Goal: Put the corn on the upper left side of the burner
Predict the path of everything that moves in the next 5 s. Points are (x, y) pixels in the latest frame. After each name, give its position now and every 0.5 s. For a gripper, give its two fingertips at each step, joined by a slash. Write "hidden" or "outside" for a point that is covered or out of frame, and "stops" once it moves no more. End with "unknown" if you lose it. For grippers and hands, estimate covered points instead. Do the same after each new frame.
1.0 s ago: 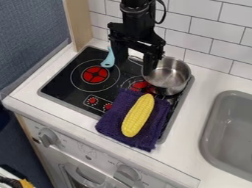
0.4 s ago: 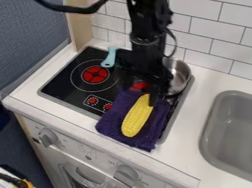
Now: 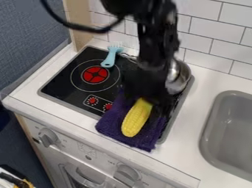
yellow corn cob: (138, 115) (140, 115) (120, 83) (95, 58) (80, 49) (82, 49) (84, 50) (86, 51) stops
black robot gripper: (126, 111)/(153, 123) (129, 119)/(150, 131) (110, 85)/(132, 95) (85, 61)/(105, 68) (71, 55)/(88, 61) (71, 49)/(89, 56) (71, 39)/(91, 46) (71, 29)/(92, 36) (70, 26)/(92, 34) stops

